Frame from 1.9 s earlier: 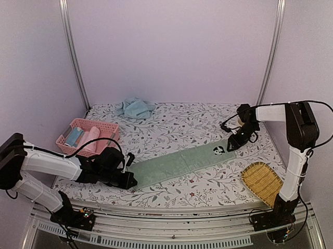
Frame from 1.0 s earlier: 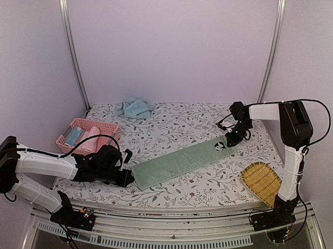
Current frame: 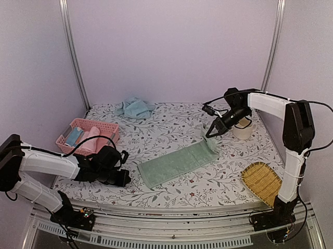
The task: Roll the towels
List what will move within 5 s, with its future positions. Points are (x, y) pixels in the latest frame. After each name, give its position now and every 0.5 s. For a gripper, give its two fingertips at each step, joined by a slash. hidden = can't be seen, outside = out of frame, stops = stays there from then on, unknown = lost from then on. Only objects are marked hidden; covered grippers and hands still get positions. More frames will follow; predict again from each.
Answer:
green towel: (181, 161) (173, 165) (169, 169) (168, 169) (168, 166) (167, 168) (166, 170) stops
robot's left gripper: (130, 180)/(130, 180) (130, 182)/(130, 182) (133, 182)/(133, 182) (136, 183)/(136, 183) (136, 183)/(136, 183) (135, 184)/(135, 184) (137, 183)/(137, 183) (141, 181)/(141, 181) (141, 181)/(141, 181) (140, 181)/(140, 181) (137, 181)/(137, 181)
robot's right gripper: (207, 136)/(207, 136) (182, 154)/(182, 154) (162, 163)/(162, 163) (155, 166)/(156, 166) (158, 151)/(158, 151) (155, 163)/(156, 163) (149, 171)/(149, 171) (149, 172)/(149, 172) (147, 177)/(148, 177) (144, 175)/(145, 174) (143, 177)/(147, 175)

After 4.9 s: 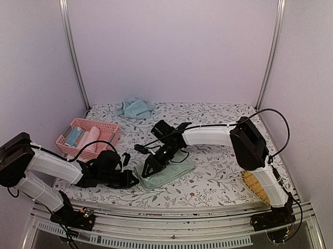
green towel: (164, 170) (164, 170) (164, 170) (164, 170) (167, 169) (170, 169) (171, 170) (171, 167) stops
robot's left gripper: (139, 182)/(139, 182) (139, 162)/(140, 162) (155, 131)/(161, 131) (160, 158)/(160, 158) (155, 167)/(155, 167) (163, 145)/(163, 145) (159, 154)/(159, 154) (160, 150)/(161, 150) (169, 146)/(169, 146) (167, 142)/(177, 145) (147, 147)/(166, 154)
robot's right gripper: (143, 177)/(147, 175) (158, 145)/(162, 142) (178, 149)/(182, 145) (179, 156)/(182, 152) (192, 161)/(195, 158) (198, 163)/(201, 160) (191, 161)/(192, 161) (192, 170)/(193, 169) (191, 184)/(191, 182) (200, 129)/(201, 119) (182, 125)/(184, 123)

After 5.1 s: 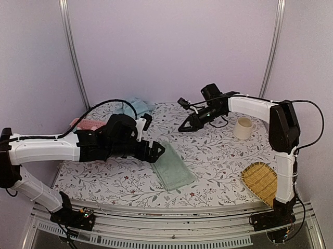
green towel: (170, 167) (170, 168) (174, 167) (174, 167) (178, 165) (181, 160) (183, 158) stops
robot's left gripper: (145, 143)/(164, 150) (129, 156)/(144, 160) (162, 170)/(168, 173) (170, 183)/(172, 184) (173, 186)/(174, 186) (176, 179)/(178, 180) (175, 175)/(178, 176) (173, 154)/(179, 159) (149, 164)/(157, 170) (146, 161)/(154, 166) (147, 161)/(155, 166)
robot's right gripper: (179, 131)/(181, 128) (164, 148)/(166, 147) (174, 149)/(175, 148) (174, 145)/(175, 145) (178, 142)/(179, 142) (185, 138)/(187, 138) (189, 137)/(191, 137) (200, 126)/(203, 123) (203, 172)/(203, 166) (195, 180)/(194, 173) (194, 179)/(194, 172)

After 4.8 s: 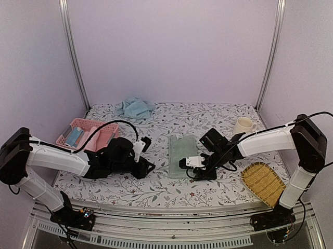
green towel: (184, 157) (183, 157) (183, 161) (183, 164) (184, 166) (184, 168) (184, 170) (177, 172) (174, 174) stops
robot's left gripper: (146, 161)/(154, 166) (147, 162)/(155, 168) (155, 173)/(161, 181) (177, 179)/(180, 188) (185, 183)/(186, 188) (186, 186)/(186, 186) (183, 190)/(183, 191) (180, 194)/(180, 194) (176, 194)/(176, 194) (178, 190)/(178, 190) (178, 192)/(178, 192)
robot's right gripper: (195, 180)/(194, 172) (194, 181)/(194, 174) (192, 182)/(192, 181) (195, 183)/(195, 182) (197, 184)/(197, 183) (199, 186)/(198, 184) (194, 165)/(195, 163) (182, 165)/(183, 162) (194, 156)/(194, 152) (189, 193)/(187, 186) (185, 194)/(184, 188)

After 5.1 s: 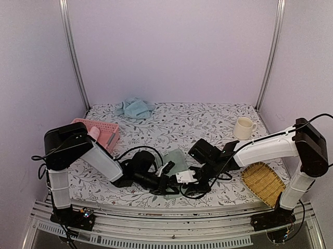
green towel: (173, 174) (172, 174) (173, 176) (172, 176) (172, 176) (173, 177) (173, 178) (174, 179) stops
robot's left gripper: (178, 192)/(178, 192) (178, 192)/(178, 192) (162, 192)/(165, 195) (175, 191)/(179, 200) (174, 195)/(175, 199) (175, 196)/(176, 197) (180, 195)/(180, 195) (180, 198)/(180, 198) (180, 197)/(180, 197) (173, 194)/(176, 195) (154, 188)/(159, 196)
robot's right gripper: (185, 195)/(184, 188) (185, 194)/(184, 191) (180, 198)/(180, 197) (181, 194)/(181, 194) (181, 194)/(181, 194) (188, 182)/(186, 179) (203, 173)/(202, 167) (191, 195)/(188, 187) (189, 201)/(185, 194) (183, 199)/(182, 198) (181, 197)/(181, 197)

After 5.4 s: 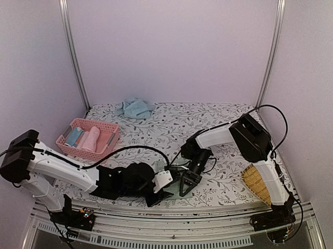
robot's left gripper: (169, 186)/(173, 195) (177, 195)/(178, 199) (179, 196)/(179, 197) (183, 189)/(183, 189) (183, 190)/(183, 190) (172, 186)/(175, 187) (154, 190)/(158, 196) (165, 187)/(169, 196) (174, 190)/(175, 195) (174, 190)/(175, 191) (180, 189)/(181, 190)
robot's right gripper: (182, 195)/(182, 195) (183, 196)/(182, 195) (189, 172)/(187, 170) (198, 193)/(196, 187) (188, 195)/(185, 187) (184, 191)/(183, 189) (182, 192)/(181, 190) (183, 191)/(182, 191) (183, 191)/(183, 191) (189, 165)/(187, 162) (197, 180)/(195, 173)

